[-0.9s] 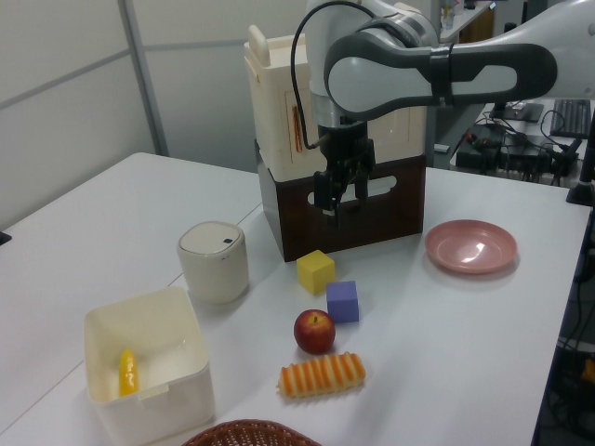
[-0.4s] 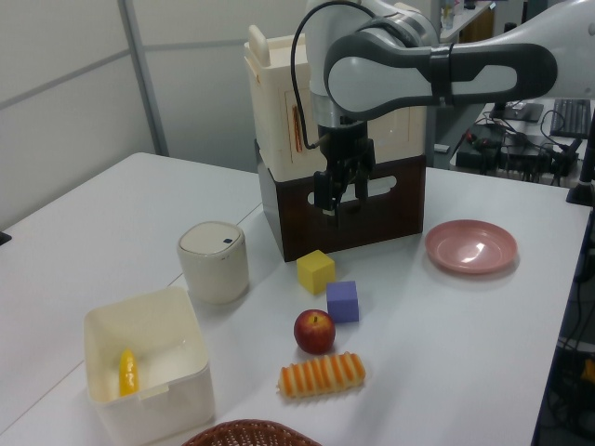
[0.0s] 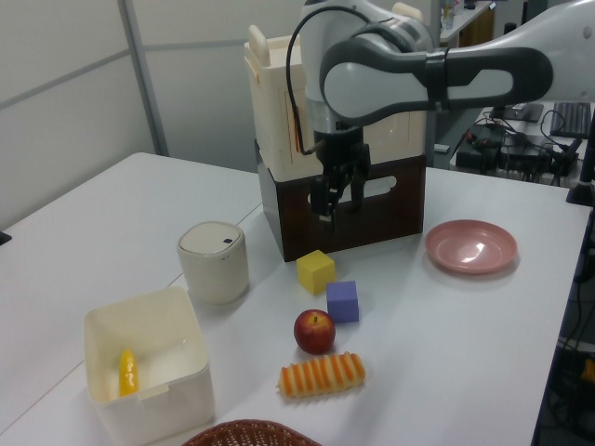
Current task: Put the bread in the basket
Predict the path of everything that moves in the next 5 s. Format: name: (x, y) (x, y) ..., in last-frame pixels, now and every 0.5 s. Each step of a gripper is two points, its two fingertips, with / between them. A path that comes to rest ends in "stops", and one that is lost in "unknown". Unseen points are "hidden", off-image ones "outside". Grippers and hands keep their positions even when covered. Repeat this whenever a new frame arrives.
orange striped bread roll: (322, 375) (322, 375) (322, 375) (322, 375) (322, 375) (322, 376) (319, 366) (292, 380) hidden hidden hidden
gripper: (357, 205)/(331, 230) (332, 249)/(309, 279) (318, 284)/(306, 318) (317, 320)/(318, 354) (315, 352)/(317, 388) (312, 365)/(314, 400) (309, 366)/(310, 385) (283, 364)/(281, 387) (256, 444)/outside outside outside

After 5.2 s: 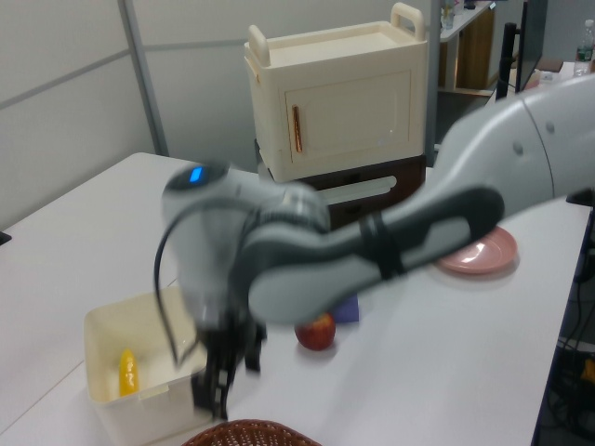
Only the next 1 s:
gripper: (252, 378)/(221, 424) (315, 244)/(288, 273) (364, 191)/(338, 217)

